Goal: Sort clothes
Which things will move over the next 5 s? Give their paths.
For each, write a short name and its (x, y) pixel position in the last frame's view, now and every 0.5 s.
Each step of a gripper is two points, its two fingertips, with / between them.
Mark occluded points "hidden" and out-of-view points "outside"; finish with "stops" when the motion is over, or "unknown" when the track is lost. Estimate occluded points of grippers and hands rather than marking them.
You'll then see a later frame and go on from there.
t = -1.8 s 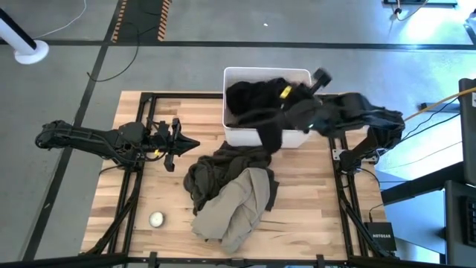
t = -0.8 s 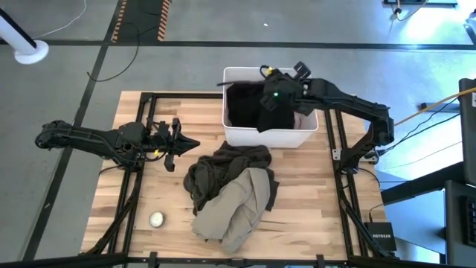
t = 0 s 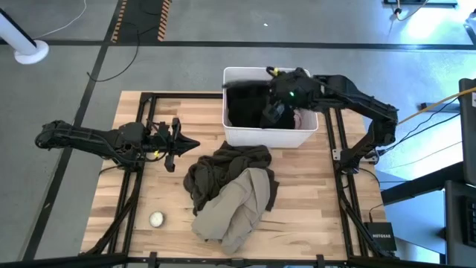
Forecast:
beige garment: (234, 209) (234, 209) (234, 209) (236, 214) (238, 216) (239, 217) (240, 217) (243, 215) (245, 215) (244, 217) (242, 213)
robot's right gripper: (265, 98)/(274, 87) (263, 164)/(265, 149) (254, 216)/(253, 201) (250, 216)/(247, 201) (267, 232)/(263, 218) (260, 233)/(257, 217) (256, 231)/(250, 212) (260, 215)/(254, 199) (258, 214)/(254, 204) (258, 212)/(258, 210) (257, 212)/(256, 211)

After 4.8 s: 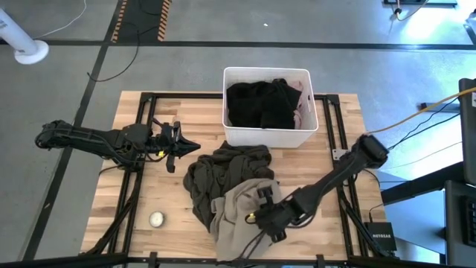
beige garment: (244, 218) (239, 204) (239, 176) (263, 111) (273, 87) (267, 100) stops
robot's left gripper: (200, 147)/(200, 147) (200, 147)/(200, 147) (200, 147)/(200, 147) (200, 147)/(200, 147) (200, 147)/(200, 147) (200, 147)/(200, 147) (200, 147)/(200, 147) (200, 149)/(200, 149) (198, 153)/(198, 153) (191, 160)/(191, 160) (202, 164)/(202, 164)
robot's right gripper: (258, 216)/(258, 215) (255, 204)/(255, 203) (257, 164)/(257, 163) (287, 66)/(288, 65) (280, 77)/(281, 76) (262, 95)/(264, 92) (261, 90)/(269, 80) (254, 146)/(257, 130) (256, 192)/(256, 176) (268, 192)/(267, 178) (243, 198)/(241, 184)

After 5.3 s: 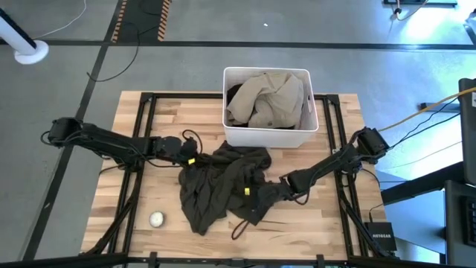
dark olive garment: (226, 186) (226, 186) (227, 185) (233, 190) (240, 194) (242, 190) (246, 169) (268, 117) (266, 128) stops
robot's left gripper: (210, 164)/(210, 164) (216, 166)/(216, 166) (212, 158)/(212, 158) (203, 150)/(203, 150) (197, 152)/(197, 152) (197, 150)/(197, 150) stops
robot's right gripper: (235, 194)/(233, 180) (221, 196)/(217, 182) (222, 194)/(220, 180) (224, 191)/(223, 186) (233, 204)/(233, 202) (237, 193)/(237, 191) (254, 124)/(255, 121) (306, 34)/(308, 32) (273, 71)/(274, 70) (256, 96)/(262, 89) (269, 105)/(277, 92)

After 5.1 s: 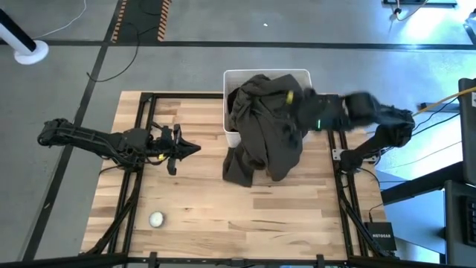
dark olive garment: (266, 128) (266, 128) (266, 128) (260, 125) (256, 125) stops
robot's right gripper: (273, 122)/(280, 108) (289, 168)/(296, 156) (288, 173)/(294, 163) (255, 163)/(261, 151) (252, 109)/(262, 97) (268, 113)/(277, 105) (273, 104)/(283, 95) (276, 136)/(283, 123) (281, 174)/(287, 162) (273, 175)/(278, 164) (267, 169)/(272, 159)

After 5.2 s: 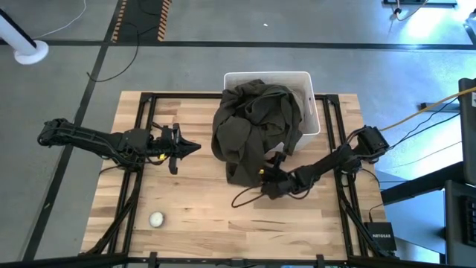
dark olive garment: (254, 127) (253, 126) (252, 124) (254, 120) (258, 117) (260, 115) (258, 115) (257, 115) (257, 115) (259, 113) (267, 110)
robot's right gripper: (259, 171)/(264, 160) (239, 167)/(244, 155) (225, 141)/(232, 128) (260, 89)/(271, 80) (281, 103)/(291, 95) (281, 88)/(293, 79) (243, 124)/(248, 110) (233, 134)/(238, 121) (230, 131)/(235, 119) (243, 96)/(243, 96) (279, 77)/(279, 77)

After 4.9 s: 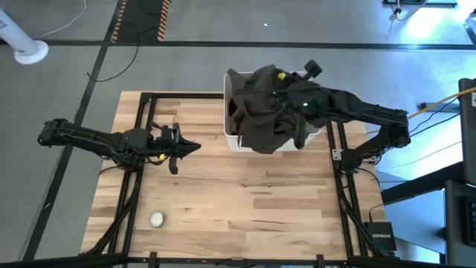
robot's left gripper: (200, 146)/(200, 146) (200, 146)/(200, 146) (200, 146)/(200, 146) (200, 147)/(200, 147) (200, 151)/(200, 151) (201, 152)/(201, 152) (201, 148)/(201, 148) (191, 146)/(191, 146) (184, 148)/(184, 148) stops
robot's right gripper: (280, 69)/(280, 69) (270, 108)/(270, 108) (275, 103)/(281, 97) (276, 125)/(281, 115) (289, 162)/(289, 159) (295, 162)/(295, 160) (293, 151)/(293, 150) (292, 150)/(292, 149) (291, 153)/(291, 152) stops

